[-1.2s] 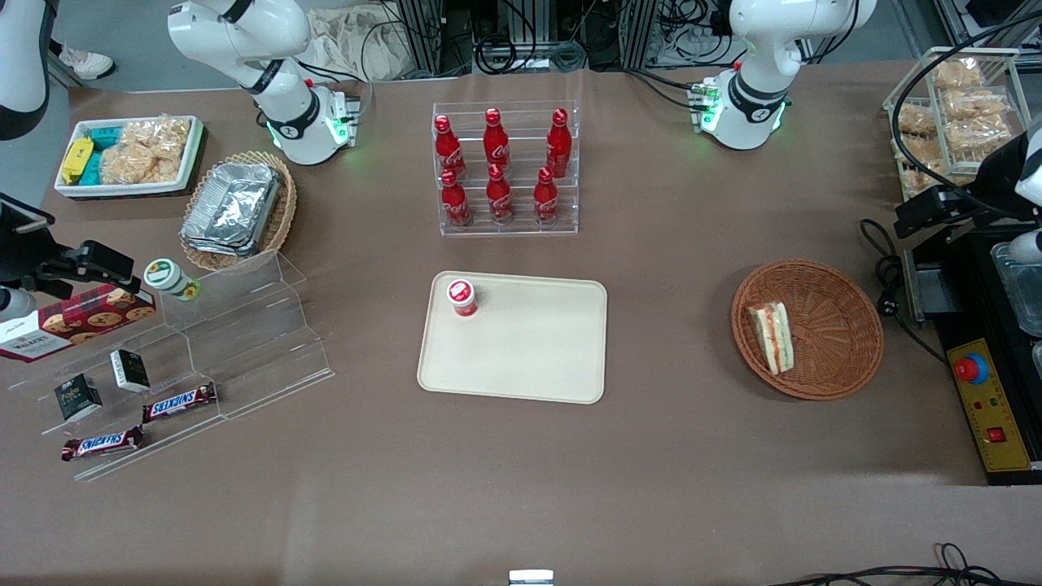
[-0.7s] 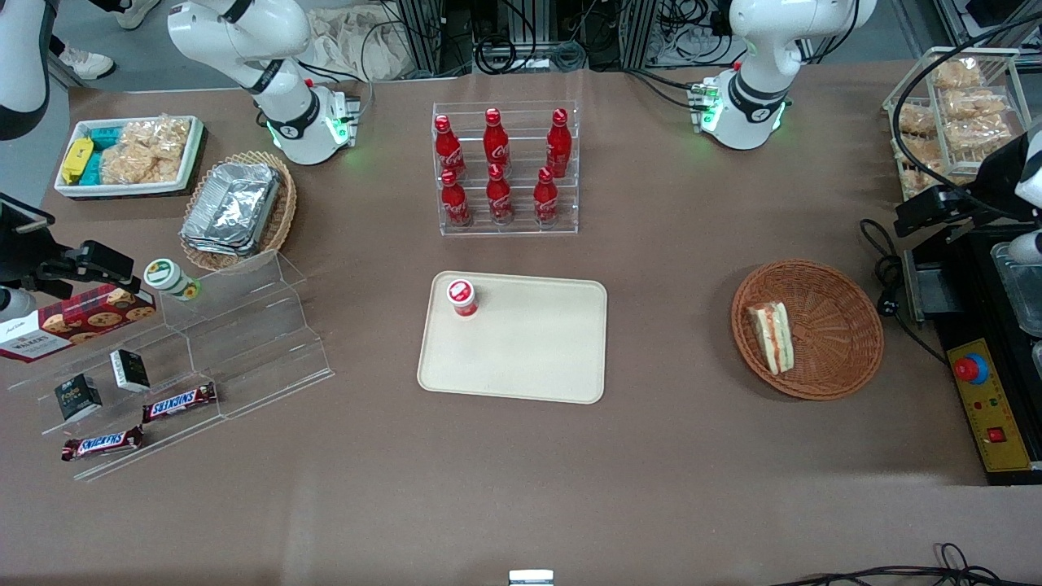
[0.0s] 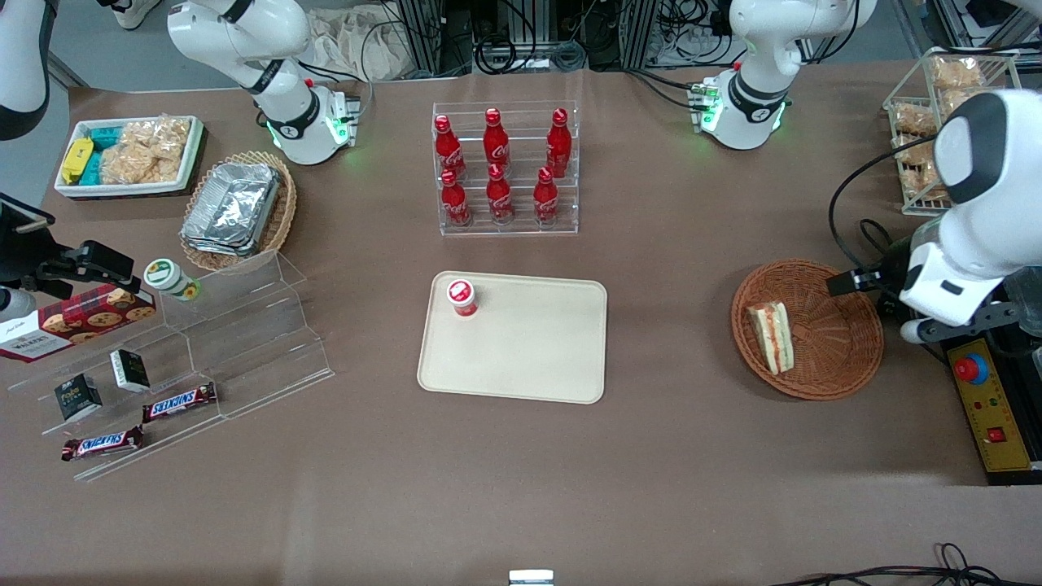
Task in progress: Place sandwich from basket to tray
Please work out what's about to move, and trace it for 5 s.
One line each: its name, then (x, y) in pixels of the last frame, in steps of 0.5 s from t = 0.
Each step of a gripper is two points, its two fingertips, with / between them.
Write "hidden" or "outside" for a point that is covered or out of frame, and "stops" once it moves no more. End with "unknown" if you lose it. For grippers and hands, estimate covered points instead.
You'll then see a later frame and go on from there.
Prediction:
wrapped triangular sandwich: (772, 337) (772, 337) (772, 337) (776, 330) (782, 319) (789, 309) (737, 239) (659, 263) (593, 316) hidden hidden
gripper: (833, 301)/(886, 287) (777, 318)/(822, 301) (756, 328)/(799, 312) (756, 332)/(788, 319) (777, 328)/(785, 325) (785, 283)/(795, 280) (738, 208)/(749, 204) (627, 211)/(636, 207) (585, 302)/(593, 299) (575, 336)/(582, 333) (568, 342)/(581, 337)

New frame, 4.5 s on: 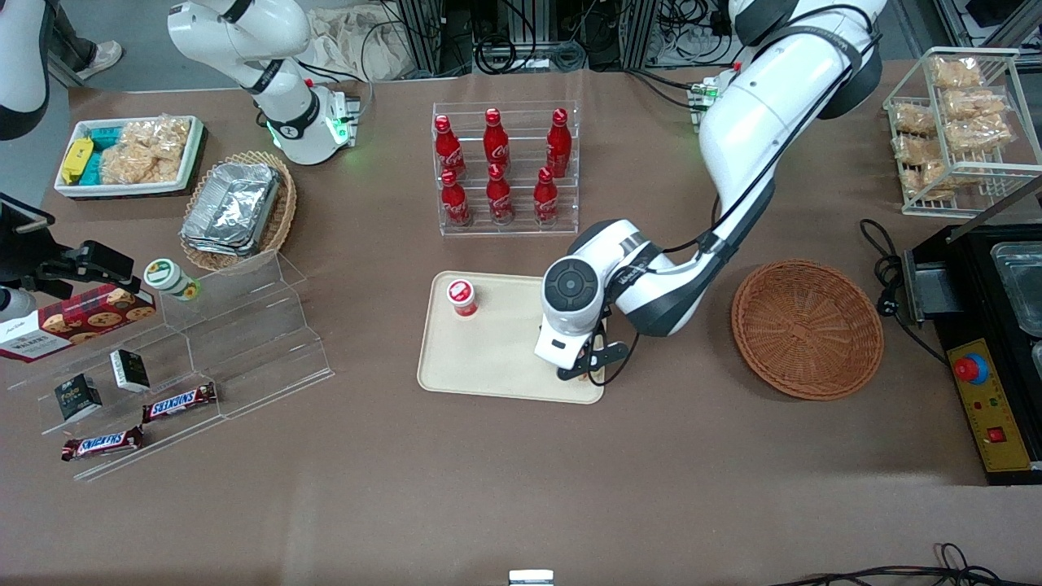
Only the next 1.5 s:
gripper: (575, 336)/(582, 333) (567, 343)/(581, 337) (589, 356)/(631, 327) (694, 318)/(745, 285)

